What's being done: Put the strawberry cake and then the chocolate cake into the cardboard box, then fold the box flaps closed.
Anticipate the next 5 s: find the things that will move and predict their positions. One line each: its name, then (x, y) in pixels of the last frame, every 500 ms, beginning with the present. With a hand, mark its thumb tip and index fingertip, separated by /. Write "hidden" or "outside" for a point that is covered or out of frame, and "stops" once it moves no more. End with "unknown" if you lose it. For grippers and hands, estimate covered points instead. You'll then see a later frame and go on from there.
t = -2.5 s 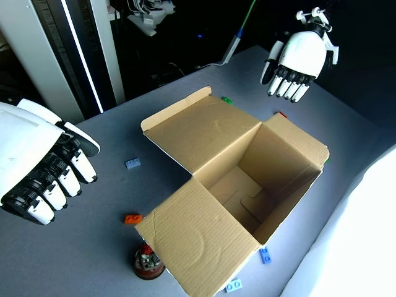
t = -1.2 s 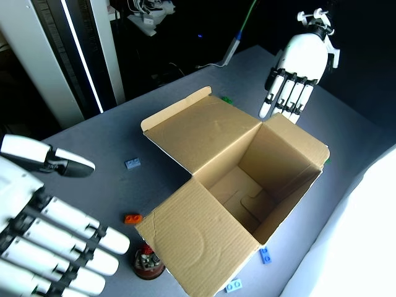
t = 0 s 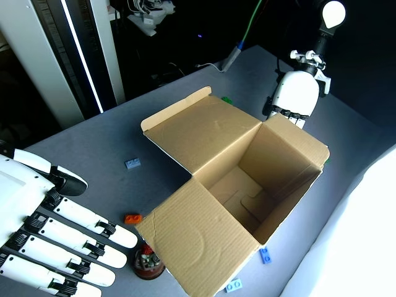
left robot hand: (85, 187)/(135, 242) (87, 184)/(137, 239) (87, 184)/(138, 237) (88, 185)/(139, 235) (87, 186)/(138, 236) (88, 185)/(138, 235) (88, 185)/(139, 235) stops
right robot hand: (264, 113)/(263, 142) (261, 122)/(262, 149) (265, 130)/(266, 156) (273, 134)/(274, 156) (277, 135)/(278, 155) (277, 138)/(278, 153) (277, 139)/(278, 152) (279, 134)/(281, 147) (285, 127)/(287, 140) (296, 119)/(298, 130) (309, 111)/(311, 121)

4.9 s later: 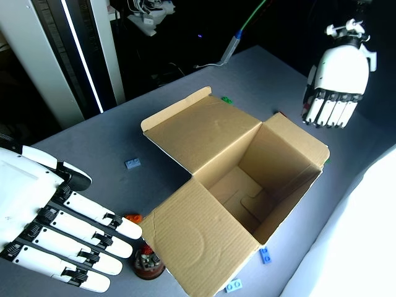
cream and red strawberry cake: (318, 110) (340, 100) (334, 99) (308, 105) (289, 123) (282, 144) (241, 175) (219, 198) (216, 205) stops
left robot hand: (90, 183)/(140, 233) (86, 188)/(140, 233) (86, 188)/(140, 233) (87, 188)/(140, 233) (88, 186)/(141, 233) (88, 186)/(142, 232) (95, 188)/(140, 244) (106, 198)/(144, 265) (123, 217)/(158, 286) (136, 231)/(171, 294) (141, 234)/(176, 290)
right robot hand: (304, 113)/(307, 123) (325, 102)/(329, 114) (318, 99)/(317, 119) (292, 102)/(277, 126) (275, 118)/(255, 142) (268, 137)/(250, 165) (251, 133)/(246, 185) (255, 123)/(264, 185) (279, 107)/(303, 162) (292, 95)/(323, 142) (281, 93)/(307, 134)

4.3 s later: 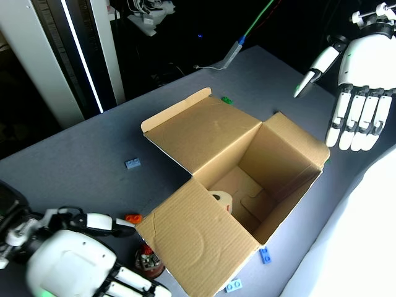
brown chocolate cake: (149, 262) (150, 261) (150, 261) (147, 256) (142, 247) (132, 202) (119, 172) (111, 160) hidden hidden hidden
left robot hand: (134, 230)/(170, 296) (139, 233)/(174, 292) (144, 236)/(179, 288) (145, 234)/(173, 278) (142, 229)/(160, 264) (139, 191)/(150, 223) (126, 163)/(142, 189) (126, 150)/(144, 176) (172, 151)/(190, 170) (219, 152)/(236, 163) (241, 154)/(277, 160)
right robot hand: (296, 97)/(330, 145) (285, 94)/(314, 137) (275, 91)/(298, 129) (269, 90)/(290, 124) (265, 92)/(286, 121) (262, 92)/(283, 121) (261, 92)/(283, 121) (261, 92)/(283, 121) stops

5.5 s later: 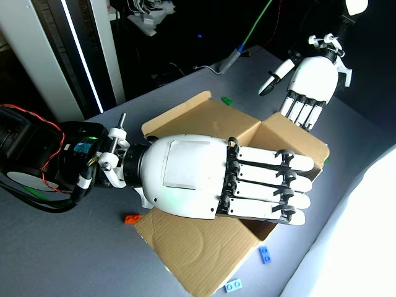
cardboard box: (234, 186) (234, 186) (235, 184) (234, 185) (232, 187) (232, 187) (231, 187) (233, 185) (239, 175) (240, 177) (242, 179)
left robot hand: (228, 158)/(312, 164) (199, 148)/(288, 165) (162, 161)/(219, 243) (128, 187)/(163, 269) (114, 210)/(139, 284) (126, 208)/(152, 267) (144, 196)/(174, 238) (159, 191)/(196, 232) (174, 160)/(230, 202) (187, 154)/(240, 186) (190, 160)/(238, 184)
right robot hand: (259, 95)/(281, 121) (259, 93)/(282, 121) (270, 91)/(299, 121) (272, 85)/(299, 124) (256, 84)/(273, 128) (243, 94)/(256, 139) (231, 105)/(242, 152) (235, 105)/(248, 152) (256, 99)/(278, 147) (270, 99)/(291, 142) (260, 97)/(276, 133)

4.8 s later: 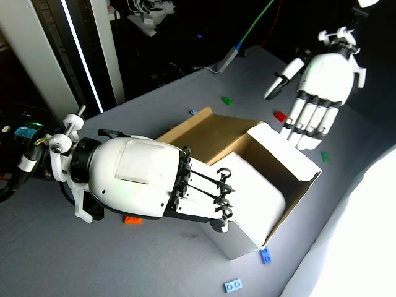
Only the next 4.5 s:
cardboard box: (243, 179) (242, 179) (239, 176) (243, 179) (249, 183) (255, 187) stops
left robot hand: (189, 160)/(237, 184) (190, 160)/(239, 185) (129, 171)/(169, 228) (111, 175)/(148, 242) (103, 177)/(138, 248) (95, 179)/(128, 255) (97, 178)/(131, 253) (97, 178)/(131, 254) (97, 178)/(127, 253) (98, 177)/(123, 250)
right robot hand: (265, 98)/(283, 137) (252, 95)/(265, 127) (233, 84)/(240, 116) (231, 80)/(239, 115) (234, 78)/(244, 117) (237, 75)/(250, 118) (250, 112)/(274, 159) (248, 115)/(273, 162) (271, 105)/(301, 150) (285, 98)/(311, 140)

